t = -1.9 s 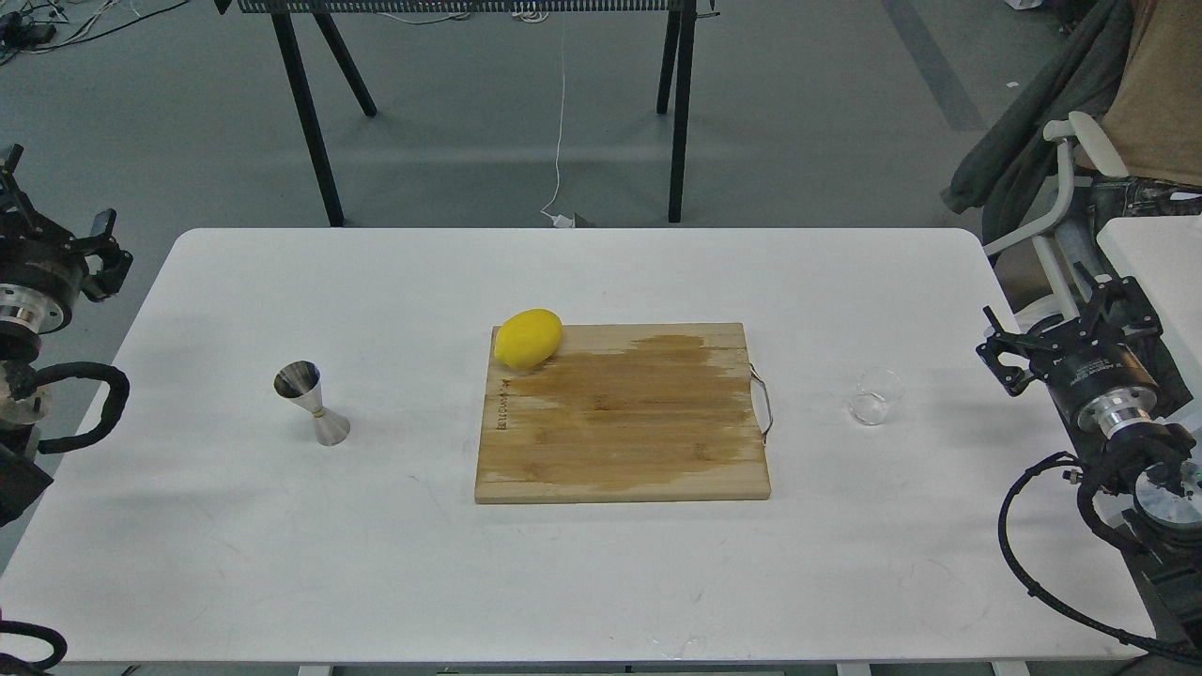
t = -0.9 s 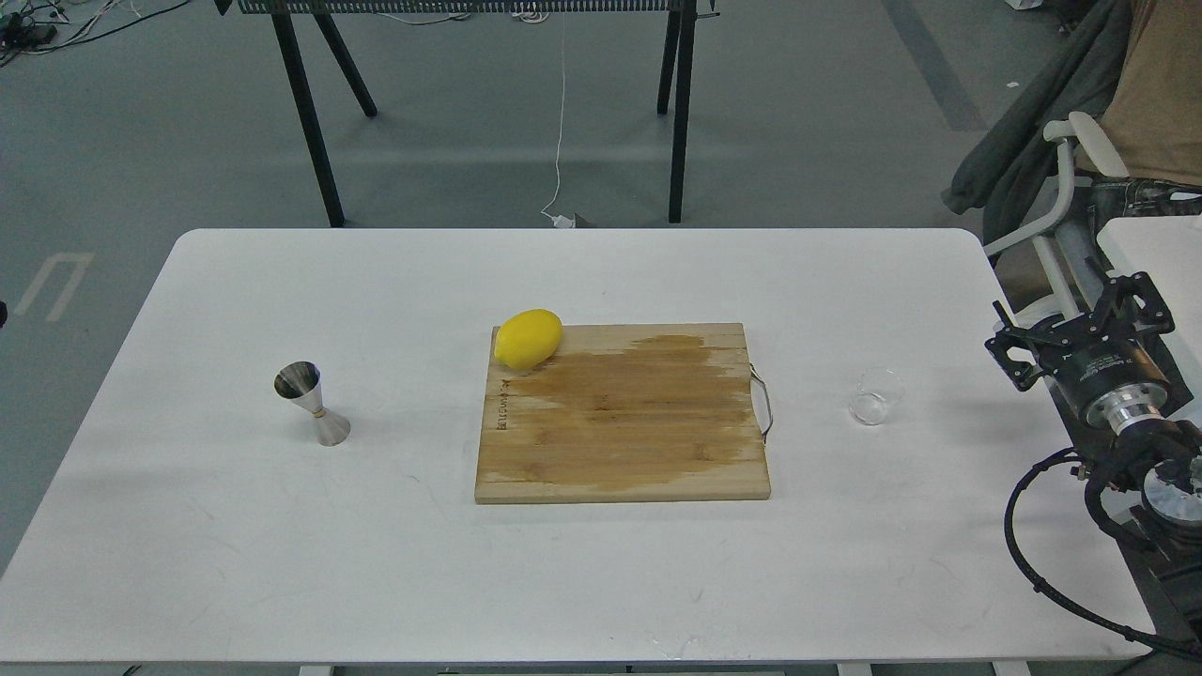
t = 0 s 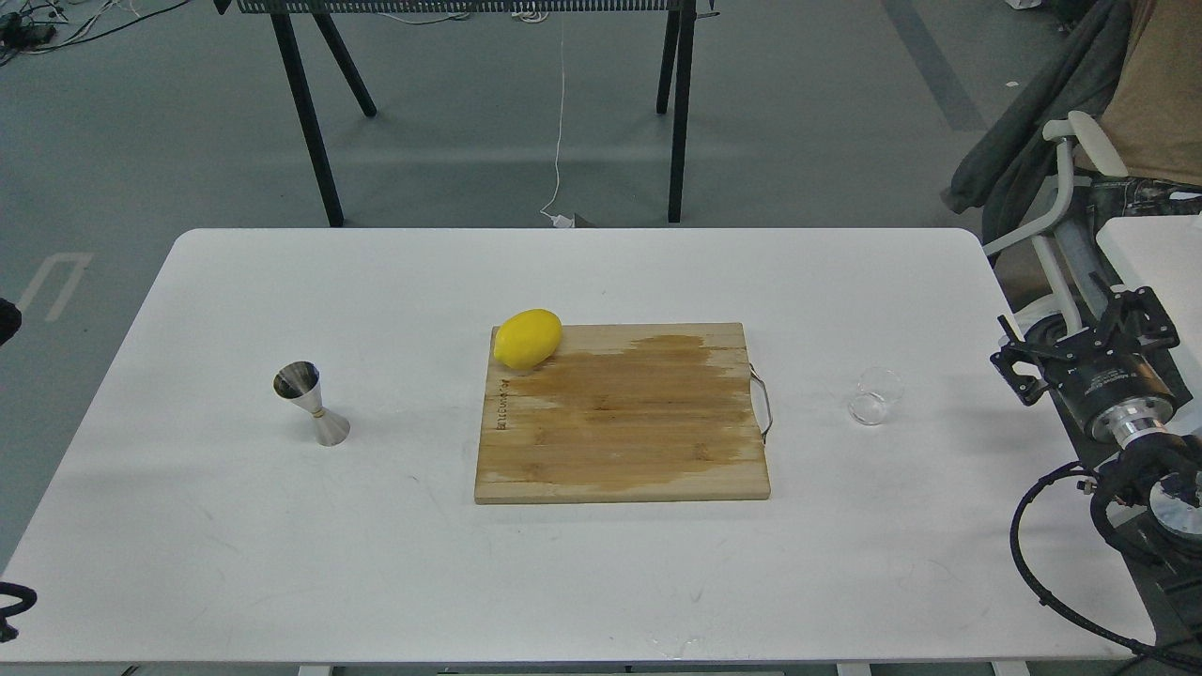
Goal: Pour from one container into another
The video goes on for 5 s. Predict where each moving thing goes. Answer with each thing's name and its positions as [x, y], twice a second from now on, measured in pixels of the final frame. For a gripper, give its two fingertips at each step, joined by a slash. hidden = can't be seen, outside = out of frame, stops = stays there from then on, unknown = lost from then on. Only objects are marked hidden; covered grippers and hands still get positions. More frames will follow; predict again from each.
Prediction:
robot's left gripper: outside outside [60, 39]/[47, 109] [164, 62]/[113, 107] [143, 127]/[72, 155] [167, 237]/[73, 237] [213, 356]/[121, 347] [297, 415]/[217, 407] [350, 430]/[276, 422] [367, 418]/[296, 409] [369, 400]/[300, 394]
robot's right gripper: [1095, 275]/[1009, 313] [1096, 285]/[1010, 322] [1104, 291]/[1018, 329] [1109, 308]/[1023, 344] [1110, 319]/[1025, 355] [1114, 333]/[1029, 368] [1121, 335]/[1035, 370] [1122, 336]/[1036, 371] [1124, 340]/[1038, 374] [1130, 351]/[1044, 384] [1133, 352]/[1046, 385]

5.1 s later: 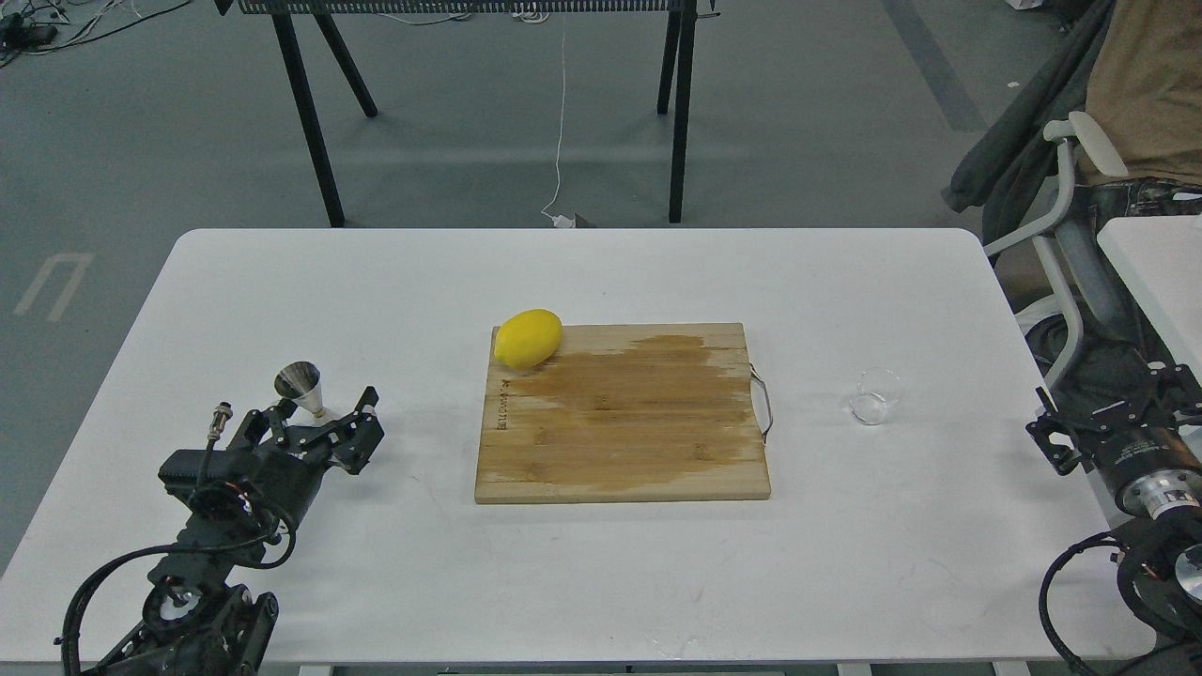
steel jigger: [312, 402] [312, 402] [312, 402] [317, 393] [293, 209] [341, 81] [402, 143] [437, 189] [542, 204] [607, 336] [599, 362]
robot's left gripper: [369, 394]/[300, 389] [364, 397]/[305, 394] [348, 389]/[321, 387] [334, 381]/[331, 381] [313, 196]/[309, 196] [368, 73]/[363, 72] [422, 129]/[417, 128] [460, 192]/[454, 192] [564, 186]/[559, 184] [636, 331]/[632, 328] [623, 359]/[617, 354]
robot's right gripper: [1133, 352]/[1046, 385] [1134, 356]/[1048, 389] [1134, 356]/[1048, 389] [1134, 356]/[1047, 389] [1133, 357]/[1046, 389] [1136, 360]/[1049, 392] [1134, 360]/[1047, 393] [1139, 361]/[1053, 394] [1135, 366]/[1049, 399] [1124, 369]/[1040, 402] [1112, 371]/[1029, 403]

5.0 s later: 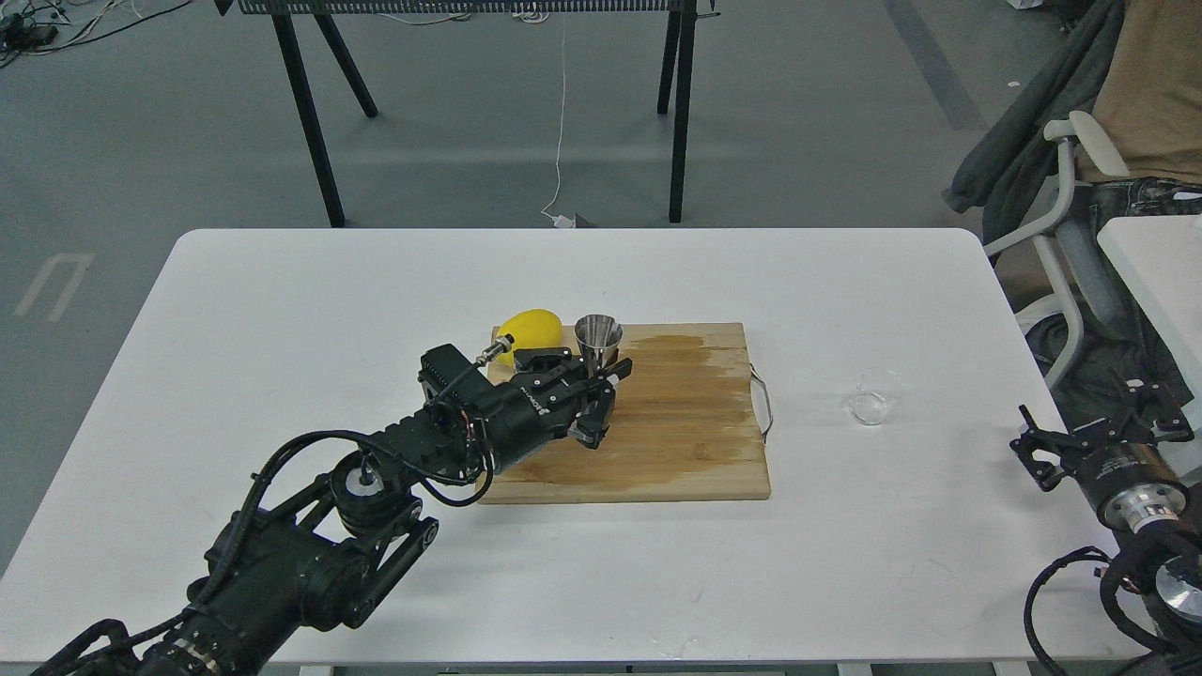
steel jigger: [599, 362] [596, 366] [591, 387] [590, 398] [588, 400] [580, 393] [580, 393] [588, 400] stops
robot's left gripper: [623, 359]/[617, 354] [626, 366]/[611, 353] [629, 376]/[600, 350] [632, 383]/[592, 346] [635, 388]/[585, 342] [600, 360]/[547, 318] [587, 377]/[532, 337] [601, 402]/[547, 364] [555, 400]/[498, 373] [195, 149]/[146, 181] outside
robot's right gripper: [1112, 370]/[1029, 403] [1113, 369]/[1029, 401] [1114, 368]/[1030, 401] [1115, 369]/[1031, 401] [1122, 370]/[1037, 402] [1124, 372]/[1039, 403] [1129, 375]/[1044, 406] [1129, 382]/[1044, 413] [1129, 382]/[1044, 413] [1128, 378]/[1043, 409] [1138, 346]/[1052, 381]

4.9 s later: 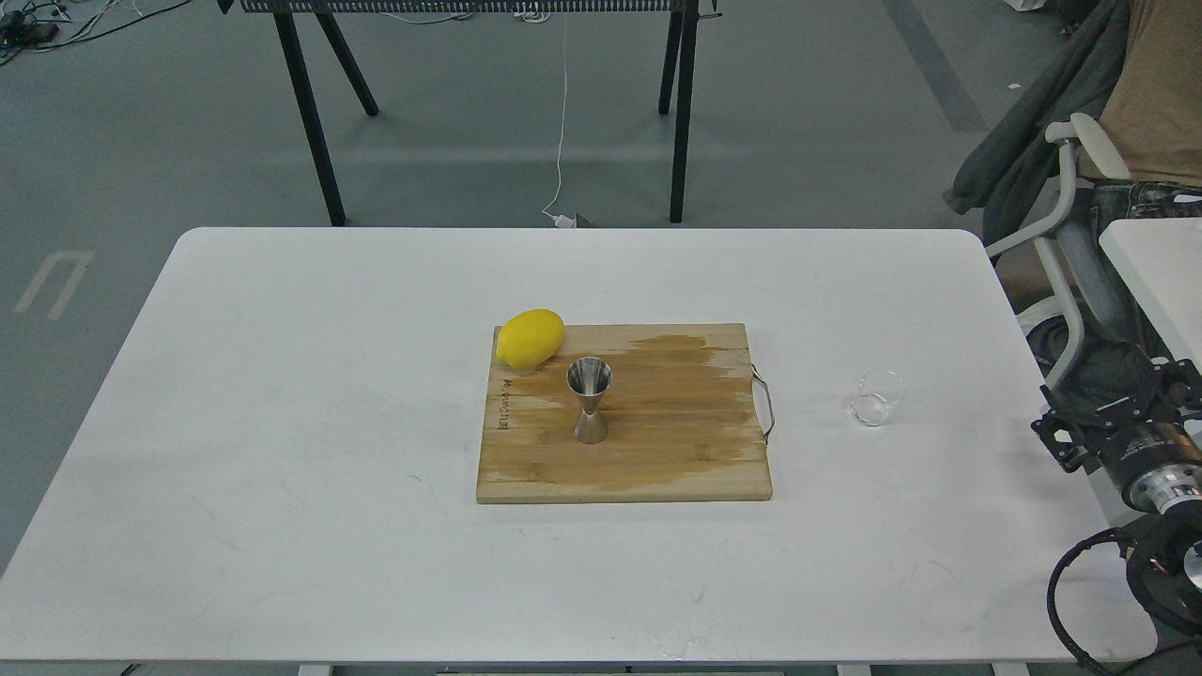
small clear glass cup: [873, 396] [873, 396] [873, 396] [873, 396] [873, 396] [873, 396] [873, 396] [873, 396] [877, 394] [881, 396] [859, 362]
robot's left gripper: outside [86, 59]/[182, 112] [258, 109]/[325, 169] [198, 174]/[274, 226] [187, 213]/[264, 259] [188, 220]/[265, 266] [180, 226]/[258, 272] [183, 228]/[260, 273] [180, 230]/[257, 276] [173, 237]/[250, 282] [173, 238]/[250, 283]
robot's right gripper: [1133, 351]/[1047, 385] [1139, 308]/[1057, 352] [1043, 331]/[966, 369] [962, 380]/[891, 404] [952, 414]/[884, 430] [940, 398]/[873, 410] [918, 392]/[855, 405] [917, 388]/[858, 399] [893, 384]/[852, 392] [891, 388]/[860, 394] [871, 361]/[842, 368]

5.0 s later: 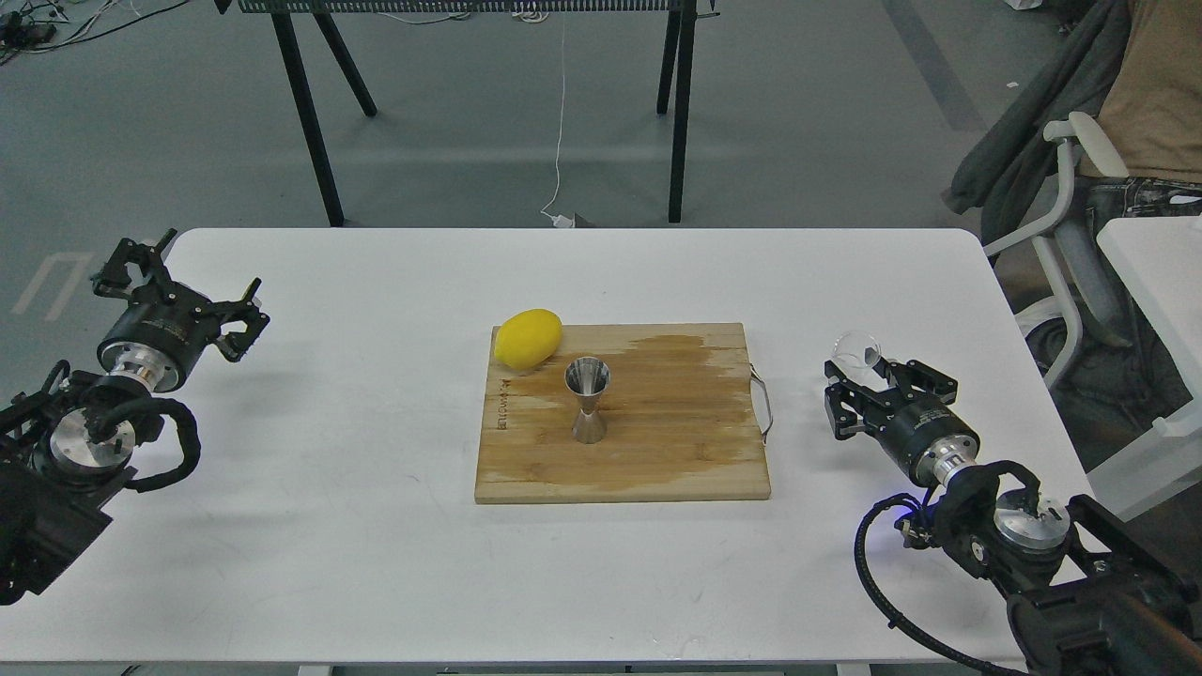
small clear glass cup: [858, 361] [748, 335] [638, 309] [591, 316] [584, 332] [580, 342] [575, 347] stops
robot's left gripper: [173, 238]/[250, 283] [174, 238]/[251, 283] [176, 240]/[253, 285] [188, 243]/[264, 287] stops
robot's right gripper: [869, 358]/[841, 366] [752, 214]/[726, 239] [610, 253]/[599, 286] [587, 290]/[583, 322] [581, 299]/[583, 330] [577, 310]/[580, 339] [567, 315]/[574, 343] [565, 324]/[575, 350] [560, 325]/[571, 351] [563, 324]/[575, 349] [568, 321]/[580, 346]

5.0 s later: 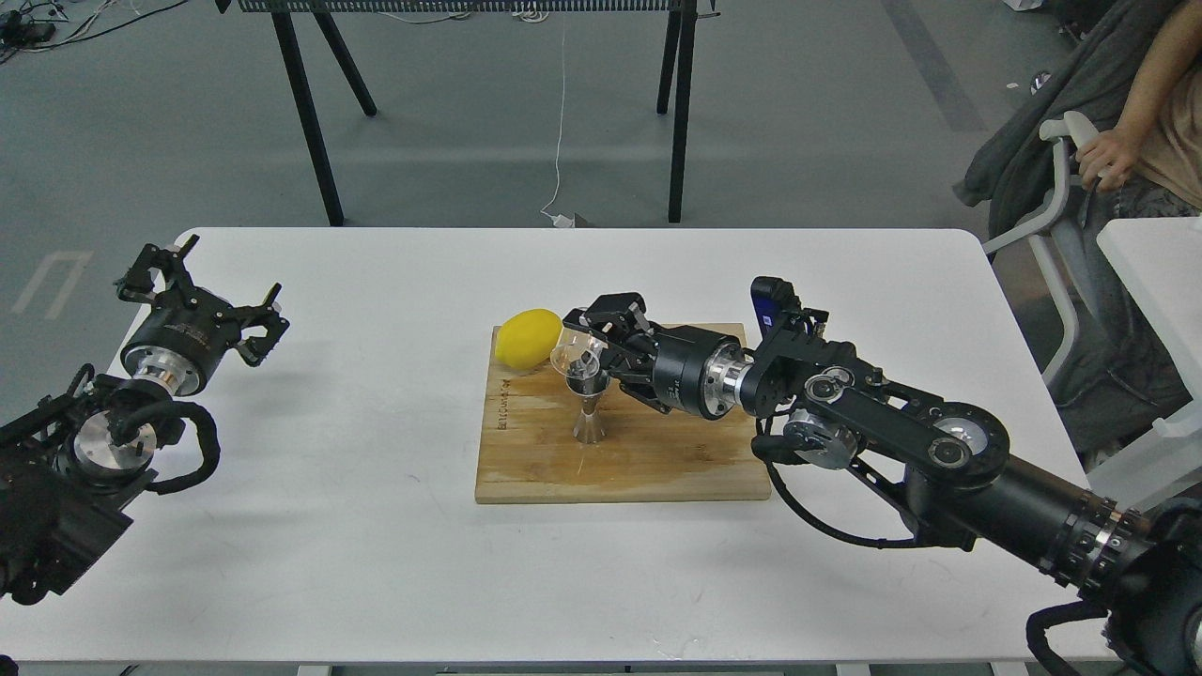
small clear glass cup: [580, 351] [579, 349] [579, 358] [578, 356] [575, 364] [576, 360] [587, 336] [723, 297] [917, 268] [933, 349] [933, 392]
robot's left gripper: [196, 244]/[270, 288] [195, 245]/[270, 289] [195, 245]/[270, 289] [195, 245]/[270, 289] [195, 245]/[270, 289] [195, 246]/[270, 290] [195, 250]/[270, 294] [195, 250]/[269, 294] [196, 255]/[270, 298] [201, 268]/[274, 311] [200, 270]/[273, 312]
robot's right gripper: [569, 321]/[581, 346] [567, 319]/[580, 343] [566, 330]/[580, 352] [565, 325]/[581, 347] [560, 335]/[577, 355] [559, 334]/[576, 354] [576, 303]/[590, 327] [682, 198]/[667, 230] [930, 258]/[896, 263] [961, 368]/[930, 365] [941, 390]/[910, 388]

